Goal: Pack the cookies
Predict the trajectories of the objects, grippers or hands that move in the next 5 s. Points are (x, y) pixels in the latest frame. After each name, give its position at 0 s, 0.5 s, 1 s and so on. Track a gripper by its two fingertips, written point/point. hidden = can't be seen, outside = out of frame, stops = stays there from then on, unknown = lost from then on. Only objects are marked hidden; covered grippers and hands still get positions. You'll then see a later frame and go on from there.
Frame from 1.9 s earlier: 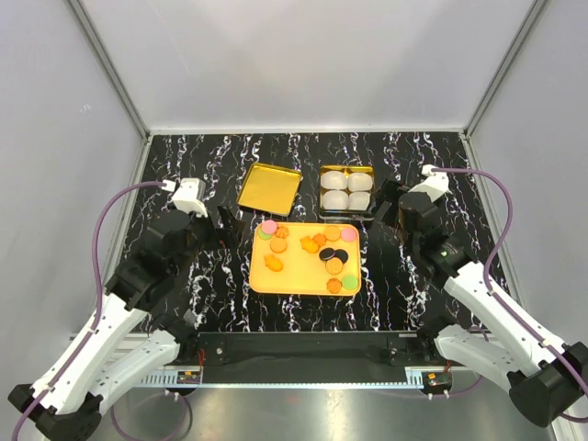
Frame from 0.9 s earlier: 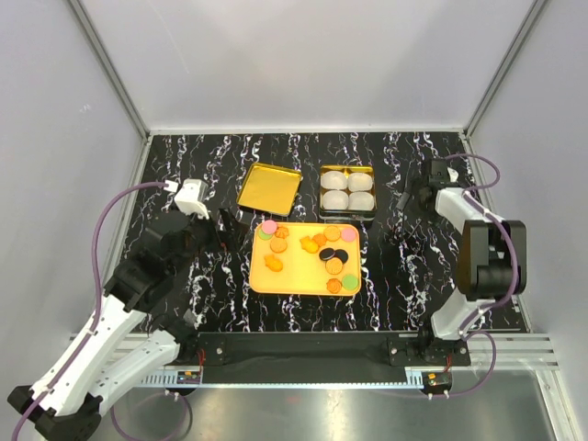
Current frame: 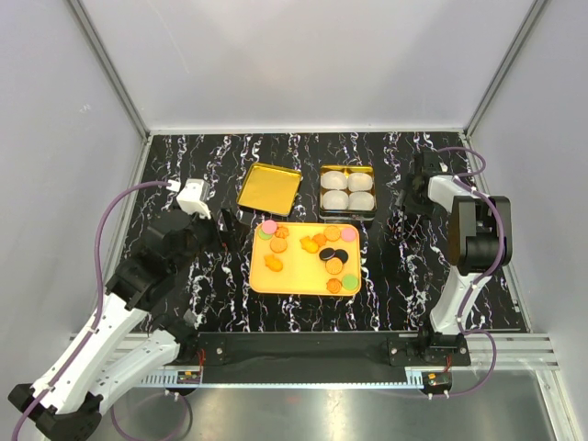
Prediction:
metal tongs: (411, 210) (422, 192) (410, 195) (365, 217) (330, 238) (308, 247) (301, 249) (300, 251) stops
robot's left gripper: (218, 223)/(249, 226) (218, 223)/(249, 227) (218, 224)/(249, 227) (216, 232)/(247, 236) (207, 235)/(239, 236) stops
robot's right gripper: (403, 209)/(422, 217) (411, 199)/(424, 205) (410, 193)/(424, 199) (355, 214)/(368, 214) (324, 242)/(336, 240) (304, 256)/(317, 251) (298, 256)/(312, 250) (297, 258)/(312, 250) stops

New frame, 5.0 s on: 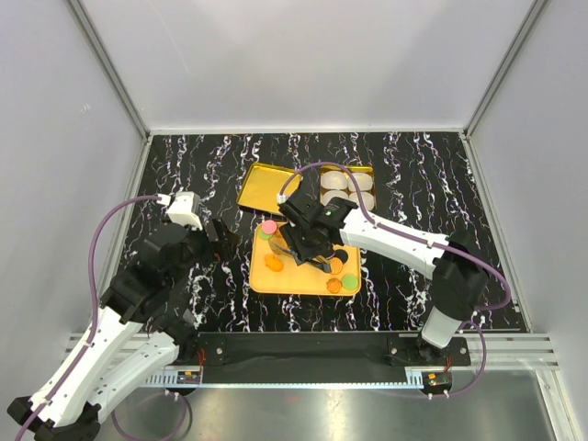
metal tongs: (300, 254) (299, 253) (297, 254) (296, 256) (296, 256) (297, 253) (298, 249) (320, 218) (351, 176) (347, 183) (346, 186)
round orange cookie: (278, 244) (278, 244) (278, 244) (278, 244) (278, 244) (278, 244) (278, 241) (302, 206) (339, 163) (337, 175) (336, 181)
robot's right gripper: (298, 261)/(313, 253) (297, 260)/(310, 254) (295, 261)/(309, 254) (295, 263)/(308, 256) (296, 264)/(308, 257) (296, 260)/(307, 253) (296, 256)/(308, 249) (321, 221)/(333, 218) (346, 178)/(358, 178) (344, 185)/(357, 184) (344, 191)/(359, 190)

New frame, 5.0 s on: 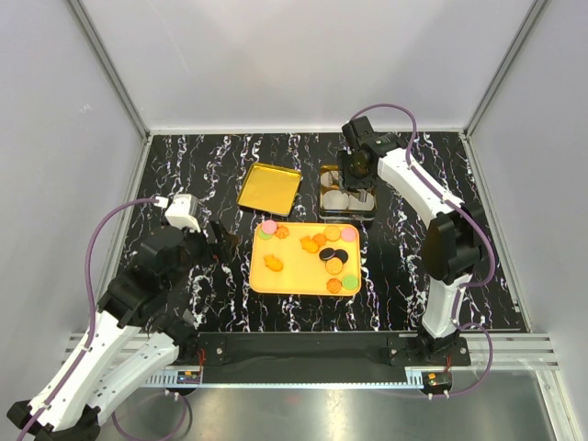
metal tongs: (346, 186) (343, 195) (325, 233) (326, 246) (325, 252) (323, 255) (321, 259) (323, 252) (328, 234) (349, 193) (365, 184)
orange fish-shaped cookie: (310, 244) (310, 244) (310, 244) (310, 244) (308, 245) (305, 246) (302, 248) (304, 241) (310, 220) (333, 175) (358, 174)
robot's right gripper: (344, 191)/(359, 190) (343, 191)/(357, 190) (323, 246)/(337, 240) (324, 255)/(337, 248) (322, 261)/(335, 254) (320, 263)/(333, 256) (319, 266)/(333, 258) (321, 266)/(331, 259) (325, 247)/(334, 243) (346, 199)/(356, 198) (363, 188)/(373, 187)

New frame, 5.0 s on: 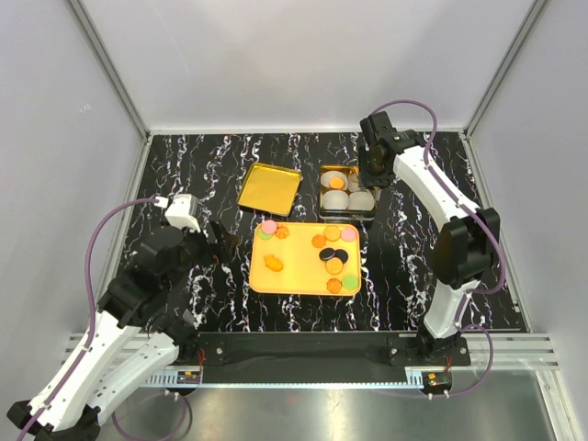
metal tongs: (366, 184) (366, 186) (366, 186) (352, 205) (340, 242) (343, 258) (343, 261) (343, 264) (343, 265) (344, 264) (347, 239)
black sandwich cookie: (327, 254) (327, 254) (327, 254) (327, 254) (327, 254) (327, 254) (327, 254) (327, 254) (327, 254) (328, 253) (331, 226)
robot's right gripper: (364, 188)/(373, 188) (365, 189)/(375, 189) (365, 193)/(378, 193) (355, 194)/(368, 193) (335, 253)/(349, 248) (341, 263)/(357, 257) (340, 267)/(356, 260) (339, 268)/(354, 262) (339, 269)/(354, 262) (341, 268)/(354, 262) (338, 253)/(351, 247)

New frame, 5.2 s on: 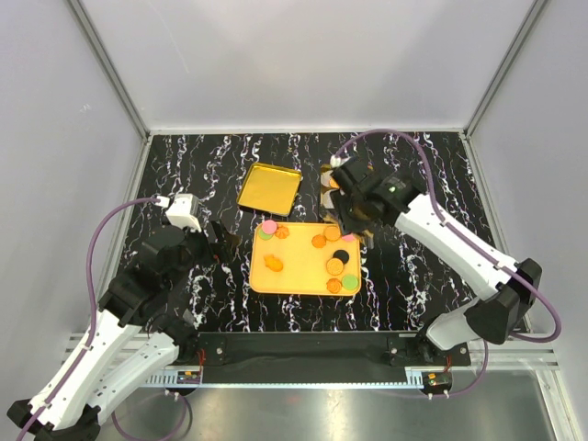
metal tongs: (348, 227) (347, 202) (343, 202) (345, 204) (346, 207) (334, 235) (301, 265) (295, 270) (296, 271) (314, 248) (347, 207)
black sandwich cookie: (333, 213) (334, 193) (333, 195) (336, 199) (337, 203) (338, 204) (338, 204) (338, 204) (338, 204) hidden hidden
orange fish-shaped cookie: (274, 263) (274, 263) (274, 263) (274, 263) (274, 263) (274, 263) (274, 263) (274, 262) (277, 260) (296, 236) (334, 194)
robot's right gripper: (344, 230)/(357, 226) (343, 204)/(356, 202) (341, 203)/(354, 201) (342, 207)/(357, 204) (342, 208)/(357, 205) (324, 243)/(338, 237) (298, 275)/(311, 267) (293, 275)/(306, 267) (295, 276)/(304, 270) (305, 264)/(314, 260) (344, 212)/(354, 210)

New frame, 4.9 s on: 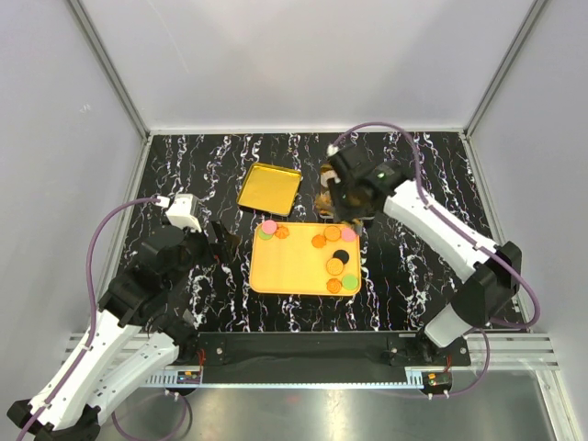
metal tongs: (339, 211) (366, 200) (369, 202) (369, 205) (378, 201) (404, 190) (433, 185) (430, 206) stops
orange fish-shaped cookie: (324, 199) (358, 188) (362, 193) (364, 197) (365, 200) stops
robot's left gripper: (207, 236)/(238, 237) (207, 236)/(238, 237) (207, 236)/(238, 237) (207, 236)/(238, 237) (207, 236)/(238, 237) (209, 236)/(240, 238) (219, 237)/(249, 241) (227, 240)/(256, 244) (230, 233)/(260, 234) (264, 168)/(293, 169) (276, 190)/(295, 194)
robot's right gripper: (336, 219)/(346, 217) (366, 199)/(376, 199) (367, 209)/(377, 209) (367, 208)/(378, 208) (368, 207)/(381, 207) (394, 196)/(408, 199) (426, 184)/(438, 191) (422, 202)/(442, 210) (414, 205)/(440, 217) (377, 150)/(401, 159) (378, 152)/(399, 162)

